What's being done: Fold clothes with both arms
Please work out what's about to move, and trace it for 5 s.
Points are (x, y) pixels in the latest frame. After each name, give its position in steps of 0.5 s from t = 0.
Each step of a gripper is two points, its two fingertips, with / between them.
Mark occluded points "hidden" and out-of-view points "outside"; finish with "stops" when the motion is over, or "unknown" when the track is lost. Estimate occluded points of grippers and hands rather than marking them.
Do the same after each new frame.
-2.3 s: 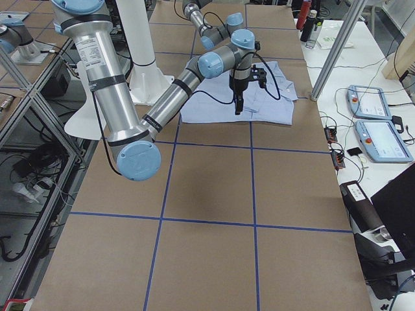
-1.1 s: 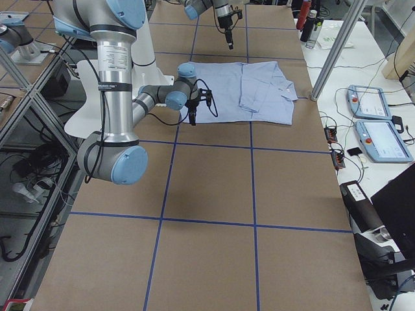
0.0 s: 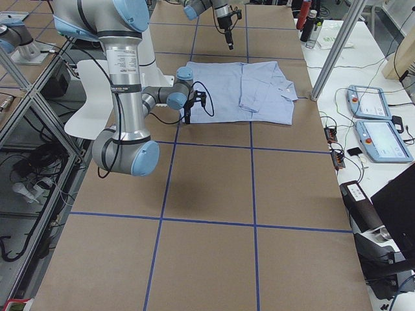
robot's left gripper: (232, 46)/(232, 50) (232, 46)/(232, 50) (232, 46)/(232, 50) (232, 46)/(232, 50) (232, 46)/(232, 50) (232, 46)/(232, 50) (228, 47)/(229, 52) (211, 55)/(213, 61) (198, 59)/(199, 66) (192, 61)/(194, 67) (191, 61)/(192, 66)
robot's right gripper: (188, 114)/(188, 124) (188, 115)/(188, 124) (187, 116)/(187, 124) (187, 117)/(187, 123) (186, 120)/(186, 122) (186, 119)/(186, 119) (187, 114)/(187, 114) (189, 107)/(189, 107) stops

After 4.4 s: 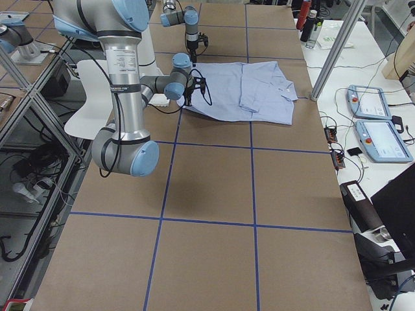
robot's left gripper: (193, 61)/(194, 67) (191, 61)/(193, 67) (190, 61)/(191, 66) (189, 62)/(189, 66) (189, 62)/(189, 66) (189, 63)/(189, 65) (189, 63)/(189, 64) (188, 59)/(188, 59) (185, 53)/(185, 53) (180, 51)/(180, 51) (192, 56)/(192, 56)
robot's right gripper: (190, 106)/(190, 106) (190, 106)/(190, 106) (191, 106)/(191, 106) (191, 106)/(191, 106) (191, 106)/(191, 106) (191, 105)/(191, 106) (192, 106)/(192, 106) (190, 103)/(190, 103) (178, 100)/(178, 100) (175, 100)/(175, 100) (187, 100)/(187, 100)

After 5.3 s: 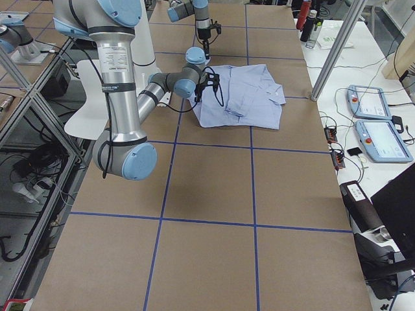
light blue shirt: (239, 96) (243, 96) (247, 96) (250, 95) (252, 95) stops
robot's left gripper: (207, 59)/(207, 59) (231, 57)/(231, 57) (243, 58)/(243, 58) (251, 52)/(251, 52) (257, 56)/(257, 56) (261, 57)/(261, 57) (263, 59)/(263, 59) (263, 60)/(263, 60) (263, 60)/(263, 60) (265, 55)/(267, 57) (265, 45)/(268, 48)
robot's right gripper: (199, 101)/(199, 101) (226, 103)/(226, 103) (251, 101)/(251, 101) (267, 102)/(267, 102) (276, 105)/(276, 106) (279, 114)/(279, 115) (277, 119)/(277, 119) (276, 123)/(276, 123) (277, 119)/(277, 119) (276, 113)/(276, 119) (264, 107)/(263, 121)

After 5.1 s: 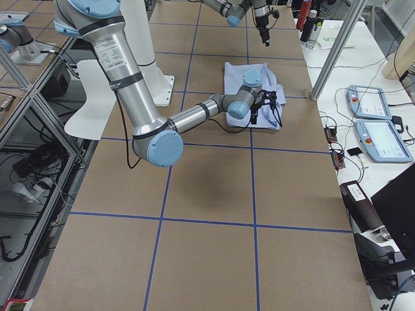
light blue shirt: (254, 96) (254, 96) (253, 96) (253, 95) (240, 100) (225, 106) (211, 112) stops
robot's left gripper: (264, 44)/(267, 47) (264, 43)/(267, 45) (264, 42)/(266, 45) (264, 42)/(266, 45) (263, 42)/(266, 45) (263, 42)/(266, 44) (262, 42)/(265, 45) (248, 51)/(251, 53) (228, 64)/(231, 67) (218, 69)/(221, 73) (216, 73)/(219, 77)
robot's right gripper: (257, 108)/(256, 123) (238, 114)/(237, 127) (234, 117)/(233, 127) (233, 120)/(233, 120) (220, 116)/(220, 117) (187, 115)/(187, 115) (166, 111)/(166, 112) (188, 97)/(189, 111) (207, 87)/(209, 103) (210, 86)/(212, 102) (211, 87)/(212, 103)

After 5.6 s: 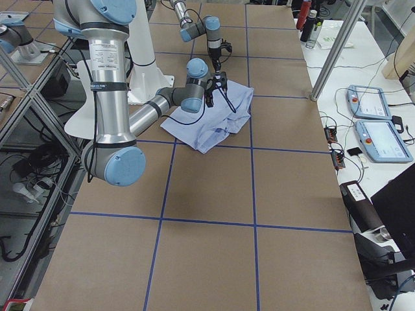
light blue shirt: (211, 112) (218, 108) (226, 103) (232, 101) (237, 100) stops
robot's left gripper: (217, 75)/(218, 76) (227, 67)/(228, 68) (252, 69)/(252, 69) (271, 75)/(271, 75) (277, 77)/(277, 77) (277, 74)/(279, 76) (267, 62)/(271, 65) (258, 45)/(260, 48) stops
robot's right gripper: (211, 88)/(212, 104) (211, 89)/(212, 105) (212, 89)/(213, 105) (214, 88)/(215, 104) (215, 88)/(216, 104) (216, 88)/(217, 104) (222, 80)/(223, 93) (225, 86)/(228, 95) (225, 94)/(229, 100) (224, 101)/(229, 106) (224, 104)/(229, 108)

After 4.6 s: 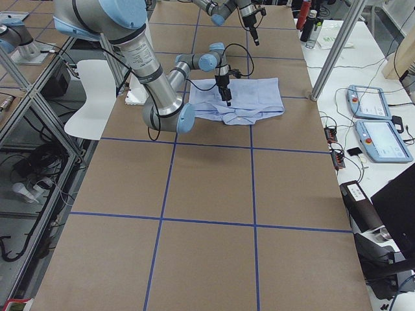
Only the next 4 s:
robot's left gripper: (256, 43)/(258, 46) (256, 43)/(258, 45) (256, 43)/(257, 45) (257, 42)/(258, 45) (255, 43)/(257, 46) (233, 58)/(236, 60) (207, 72)/(211, 75) (198, 76)/(201, 80) (194, 78)/(197, 82)
robot's right gripper: (224, 102)/(229, 106) (224, 104)/(229, 108) (229, 111)/(235, 116) (232, 120)/(239, 126) (232, 111)/(239, 118) (225, 93)/(228, 104) (220, 89)/(221, 102) stops

